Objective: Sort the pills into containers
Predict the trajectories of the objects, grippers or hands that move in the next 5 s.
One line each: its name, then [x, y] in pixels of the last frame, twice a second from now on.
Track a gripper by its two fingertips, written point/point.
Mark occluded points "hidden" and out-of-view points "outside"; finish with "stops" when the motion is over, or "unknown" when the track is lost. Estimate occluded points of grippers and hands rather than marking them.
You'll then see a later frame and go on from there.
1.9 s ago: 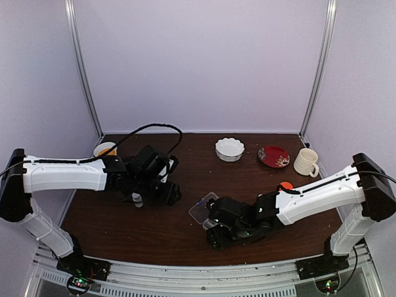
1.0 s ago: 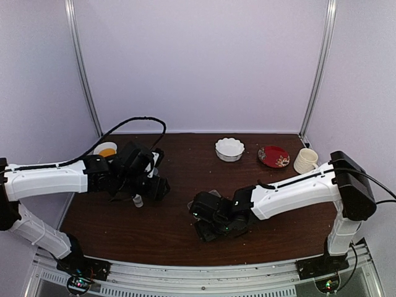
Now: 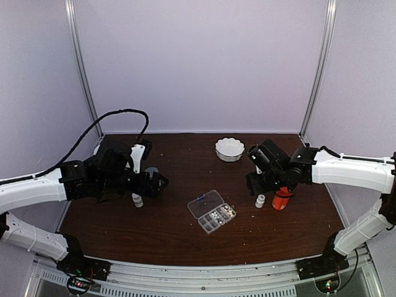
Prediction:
orange pill bottle: [282, 198] [282, 198] [282, 198] [282, 198] [282, 198] [284, 198] [278, 192] [252, 215] [241, 226] [237, 229] [236, 230]
orange bottle cap: [286, 187] [286, 187] [286, 187] hidden hidden hidden [282, 182] [258, 205] [245, 215] [239, 219] [238, 220]
robot's left gripper: [146, 175]/[167, 182] [142, 172]/[164, 178] [146, 175]/[167, 181] [150, 172]/[172, 178] [151, 173]/[172, 180] [150, 172]/[171, 178] [150, 172]/[170, 179] [159, 174]/[178, 180] [160, 174]/[179, 180] [182, 181]/[200, 193] [181, 182]/[200, 194]
robot's right gripper: [249, 185]/[264, 181] [267, 179]/[292, 174] [273, 179]/[297, 176] [275, 187]/[294, 185] [274, 188]/[292, 187] [278, 188]/[291, 187] [279, 179]/[292, 177] [248, 214]/[258, 205] [232, 229]/[245, 215] [229, 214]/[249, 197] [232, 225]/[249, 210]

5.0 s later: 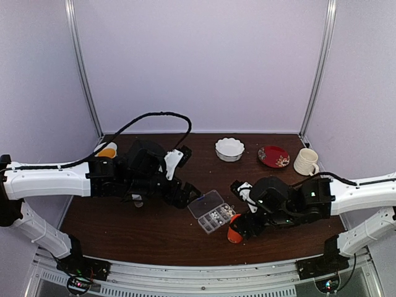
orange pill bottle: [236, 230] [236, 230] [235, 225] [225, 195] [214, 170] [198, 164] [187, 160] [187, 160] [187, 161] [187, 166] [190, 183]
orange bottle cap: [238, 220] [238, 220] [238, 214] [236, 185] [231, 160] [217, 153] [208, 149] [207, 150] [206, 151] [207, 157] [211, 177]
robot's left gripper: [180, 182]/[199, 194] [179, 182]/[198, 194] [178, 182]/[198, 194] [176, 177]/[196, 189] [173, 160]/[186, 191] [178, 154]/[189, 188] [177, 149]/[188, 182] [176, 150]/[185, 177] [176, 153]/[184, 174] [179, 162]/[183, 183] [184, 177]/[182, 199]
robot's right gripper: [231, 226]/[249, 210] [231, 228]/[248, 214] [234, 226]/[245, 217] [233, 202]/[245, 194] [224, 160]/[234, 157] [206, 154]/[214, 151] [204, 150]/[211, 149] [202, 152]/[209, 150] [202, 152]/[209, 150] [203, 166]/[207, 154] [212, 191]/[209, 165]

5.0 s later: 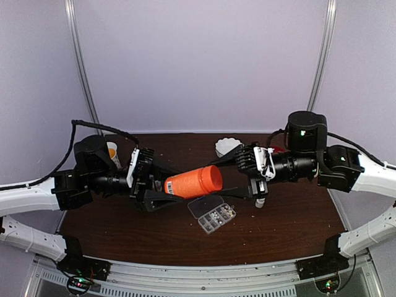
orange pill bottle: [190, 184] [191, 184] [186, 172] [187, 166] [186, 163] [187, 164] [187, 165] [187, 166] [187, 166] [189, 168] [192, 178]
orange bottle cap: [212, 179] [212, 180] [206, 167] [206, 160] [206, 156] [207, 157] [208, 158] [208, 159] [208, 159] [209, 162] [215, 172]
robot's left gripper: [185, 177]/[183, 199] [186, 178]/[183, 199] [178, 166]/[180, 188] [177, 160]/[182, 180] [178, 156]/[183, 177] [179, 157]/[184, 178] [179, 158]/[184, 180] [180, 159]/[184, 180] [180, 159]/[184, 180] [180, 160]/[183, 182] [183, 167]/[185, 189]
robot's right gripper: [212, 190]/[209, 165] [215, 190]/[207, 166] [232, 203]/[225, 156] [226, 144]/[235, 128] [208, 160]/[219, 155] [201, 164]/[210, 160] [205, 159]/[213, 156] [206, 160]/[214, 156] [207, 162]/[214, 158] [211, 168]/[214, 158] [220, 182]/[216, 158]

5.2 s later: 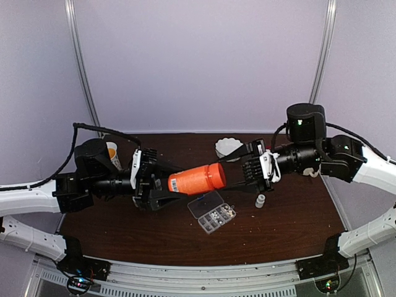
orange pill bottle: [194, 181] [196, 183] [199, 185] [198, 184] [197, 185] [192, 189] [185, 191] [184, 183] [185, 176] [188, 176] [191, 177]
orange bottle cap: [217, 176] [220, 178] [223, 181] [223, 179] [232, 168] [243, 161] [249, 163] [234, 169] [214, 181] stops
robot's left gripper: [185, 172]/[186, 193] [191, 178]/[191, 197] [191, 179]/[191, 198] [190, 177]/[189, 196] [188, 179]/[187, 199] [181, 180]/[181, 198] [175, 187]/[179, 203] [175, 181]/[178, 198] [175, 172]/[179, 189] [179, 172]/[183, 189] [182, 173]/[186, 190]
robot's right gripper: [222, 186]/[217, 162] [227, 187]/[223, 167] [227, 185]/[224, 169] [227, 183]/[224, 169] [238, 166]/[241, 150] [243, 173]/[247, 151] [248, 173]/[255, 154] [233, 180]/[242, 169] [209, 190]/[218, 179] stops

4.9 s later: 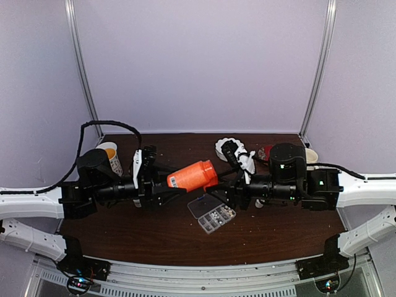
orange pill bottle: [191, 177] [192, 178] [193, 183] [193, 199] [189, 212] [186, 217] [188, 219] [190, 217] [189, 218] stops
orange bottle cap: [210, 181] [212, 183] [213, 190] [215, 205] [218, 213] [226, 206] stops
robot's left gripper: [181, 172]/[185, 190] [183, 174]/[187, 191] [182, 180]/[186, 196] [186, 199]/[190, 213] [179, 209]/[185, 222] [176, 215]/[183, 226] [179, 217]/[186, 227] stops
robot's right gripper: [207, 190]/[216, 178] [208, 192]/[217, 180] [211, 199]/[220, 188] [212, 217]/[220, 206] [215, 223]/[224, 212] [224, 212]/[233, 203] stops

